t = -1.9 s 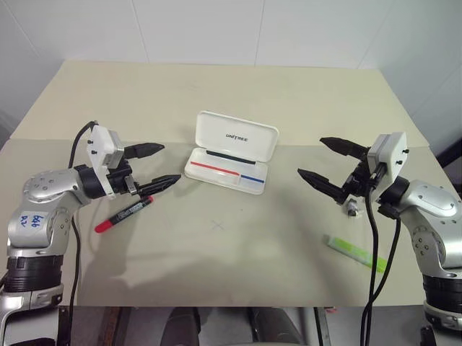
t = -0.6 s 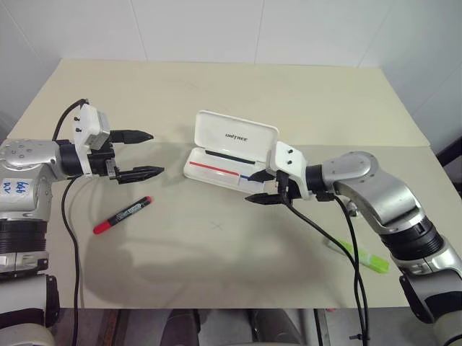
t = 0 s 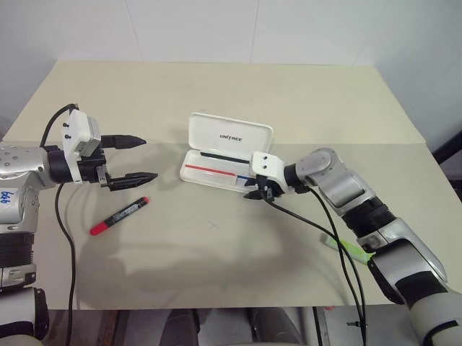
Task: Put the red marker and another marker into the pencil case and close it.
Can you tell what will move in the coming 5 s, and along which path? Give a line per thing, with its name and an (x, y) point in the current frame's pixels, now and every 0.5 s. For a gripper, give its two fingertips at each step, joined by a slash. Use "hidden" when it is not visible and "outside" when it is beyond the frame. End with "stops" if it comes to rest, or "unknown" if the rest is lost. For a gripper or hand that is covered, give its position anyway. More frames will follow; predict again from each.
white pencil case: (227, 153) (220, 150) (235, 181) (243, 195) stops
red and black marker: (120, 216) (114, 218) (117, 217) (120, 216) (122, 215) (122, 215) (122, 215) (122, 215) (130, 218) (136, 210) (165, 195)
left gripper: (147, 142)/(158, 174) (146, 139)/(158, 172) (151, 141)/(163, 173) (155, 142)/(167, 174) (157, 143)/(169, 174) (150, 148)/(161, 180) (119, 181)/(126, 213) (118, 205)/(126, 234) (127, 215)/(131, 232) (134, 208)/(136, 218) (164, 192)/(165, 201)
right gripper: (245, 185)/(243, 197) (241, 183)/(240, 189) (261, 216)/(259, 222) (269, 230)/(269, 237) (262, 221)/(265, 236) (274, 175)/(272, 213) (275, 153)/(271, 199) (270, 153)/(264, 199) (270, 152)/(262, 198) (275, 154)/(266, 197) (286, 155)/(275, 196)

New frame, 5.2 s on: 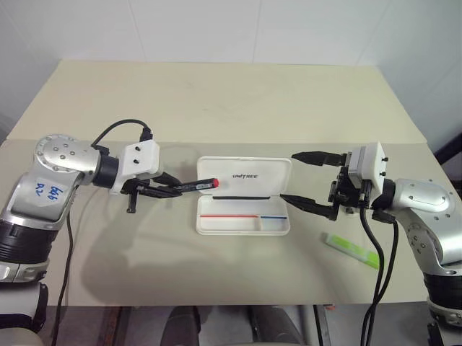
red and black marker: (183, 188) (214, 189) (233, 196) (245, 201) (247, 201) (249, 202) (249, 202) (249, 202) (249, 202) (248, 202) (244, 201)
green highlighter: (354, 251) (354, 251) (354, 251) (355, 251) (358, 252) (360, 254) (360, 254) (361, 254) (363, 254) (355, 240) (307, 196)
left gripper: (181, 184)/(183, 194) (213, 182)/(213, 197) (232, 186)/(232, 204) (243, 184)/(243, 206) (237, 159)/(235, 191) (230, 133)/(228, 176) (235, 149)/(231, 190) (224, 151)/(216, 195) (214, 147)/(210, 192) (210, 143)/(208, 187) (190, 146)/(190, 188)
right gripper: (292, 156)/(279, 195) (307, 158)/(292, 196) (318, 157)/(300, 196) (331, 161)/(309, 198) (363, 185)/(336, 213) (395, 210)/(363, 228) (400, 236)/(374, 263) (381, 236)/(364, 265) (367, 244)/(356, 268) (360, 235)/(354, 248) (306, 189)/(302, 204)

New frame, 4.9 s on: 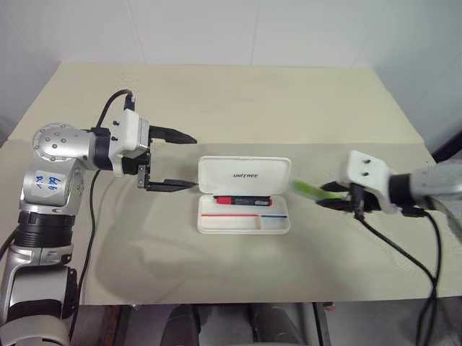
green highlighter: (322, 195) (246, 203) (232, 214) (232, 218) (232, 219) stops
small gray and white eraser: hidden (352, 205) hidden hidden hidden hidden (352, 205) (352, 205) (351, 204) (345, 202) (331, 198)
left gripper: (197, 142)/(196, 185) (160, 162)/(165, 200) (160, 167)/(165, 206) (160, 165)/(166, 203) (162, 161)/(170, 201) (171, 158)/(177, 198) (193, 152)/(196, 192) (220, 148)/(220, 189) (231, 147)/(230, 189) (227, 146)/(226, 188) (217, 148)/(218, 189)
right gripper: (320, 187)/(316, 203) (250, 195)/(248, 210) (234, 207)/(232, 222) (235, 210)/(235, 225) (235, 212)/(236, 227) (257, 196)/(254, 223) (313, 189)/(301, 213) (346, 197)/(335, 208) (343, 199)/(340, 203) (340, 199)/(337, 204) (329, 195)/(325, 202)

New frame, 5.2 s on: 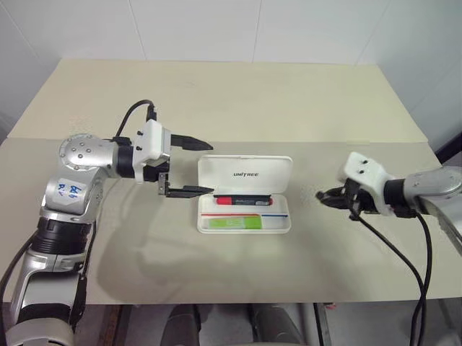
white pencil case: (244, 195) (244, 195) (244, 194) (244, 193) (243, 192) (243, 192) (245, 192) (247, 197) (249, 205) (250, 210) (249, 210)
small gray and white eraser: (326, 197) (289, 217) (276, 226) (276, 222) (276, 218) (276, 218) (277, 218) (278, 218) (278, 218) hidden hidden
left gripper: (214, 149)/(214, 190) (192, 159)/(196, 199) (179, 162)/(185, 201) (178, 158)/(185, 196) (176, 154)/(184, 191) (170, 156)/(173, 169) (184, 164)/(184, 167) (207, 167)/(207, 170) (229, 184)/(229, 187) (240, 202)/(240, 204) (230, 176)/(230, 179)
right gripper: (324, 193)/(320, 201) (287, 212)/(286, 221) (274, 216)/(274, 229) (283, 189)/(278, 214) (291, 161)/(283, 198) (297, 158)/(289, 198) (298, 155)/(289, 194) (296, 156)/(285, 194) (291, 158)/(279, 194) (286, 157)/(272, 193) (284, 156)/(269, 192)

